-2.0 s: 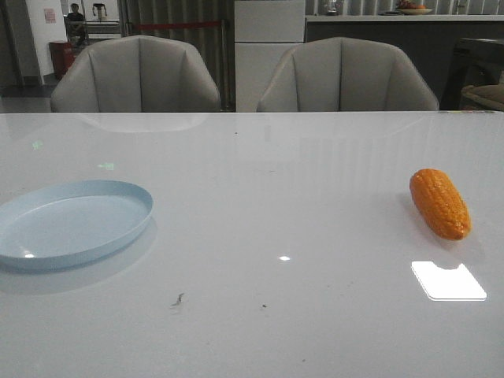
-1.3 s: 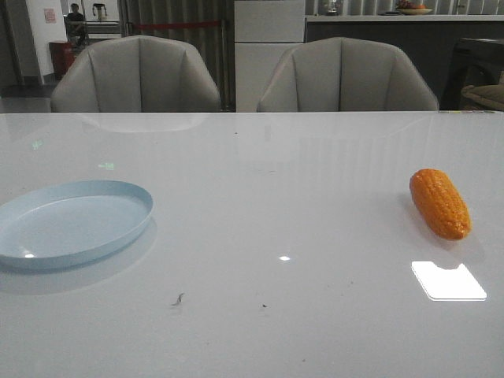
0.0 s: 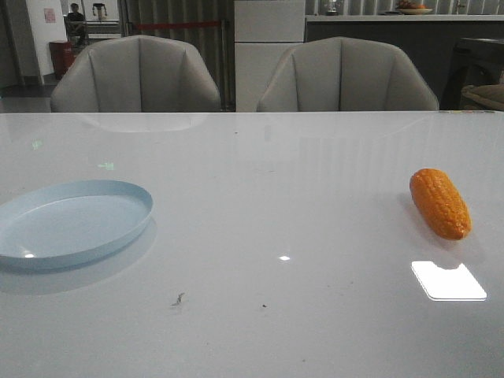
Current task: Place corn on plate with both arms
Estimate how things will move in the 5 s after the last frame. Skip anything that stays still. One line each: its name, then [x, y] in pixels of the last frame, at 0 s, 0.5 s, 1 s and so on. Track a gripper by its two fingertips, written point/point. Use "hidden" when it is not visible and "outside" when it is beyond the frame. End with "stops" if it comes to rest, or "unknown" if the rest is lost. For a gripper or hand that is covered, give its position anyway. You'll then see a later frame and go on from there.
light blue plate: [70, 224] [70, 224] [70, 224] [70, 224] [70, 224] [70, 224] [70, 224] [69, 223] [91, 178] [176, 130] [244, 166]
robot's left gripper: outside outside outside outside outside/[5, 177] outside/[13, 227] outside/[9, 228] outside/[1, 227] [10, 170]/[20, 169] [95, 97]/[103, 94] [185, 154]/[193, 152]

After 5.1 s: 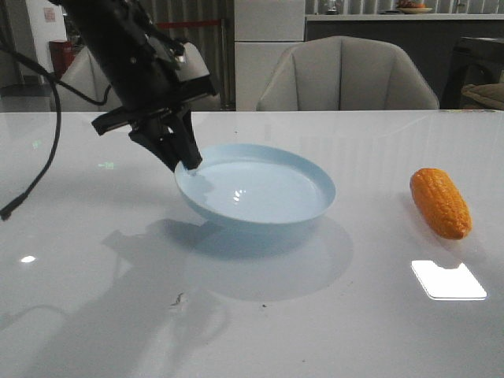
light blue plate: [255, 187] [243, 213] [241, 223] stops
orange corn cob: [440, 204] [440, 204] [440, 204] [440, 204] [440, 204] [440, 204] [440, 204] [440, 204] [441, 203] [442, 200] [396, 156]
robot's left gripper: [187, 176]/[195, 174] [181, 191]/[191, 190] [172, 191]/[202, 187] [187, 126]/[208, 122] outside outside stops
robot's right gripper: outside outside outside outside outside outside outside [448, 111]/[491, 116] [424, 200]/[463, 203] [423, 213]/[459, 215] [388, 168]/[419, 166]

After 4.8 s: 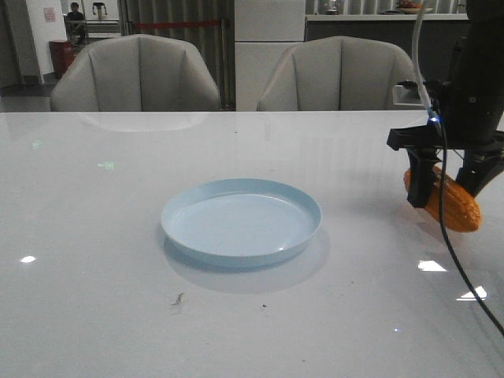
orange corn cob: [443, 198] [325, 90] [242, 144] [248, 202] [248, 206] [241, 215] stops
robot's right gripper: [420, 208]/[456, 209] [304, 101]/[333, 98] [218, 158]/[248, 152] [227, 218]/[256, 209] [227, 219]/[259, 209] [216, 219]/[251, 211] [219, 147]/[255, 144] outside outside outside outside

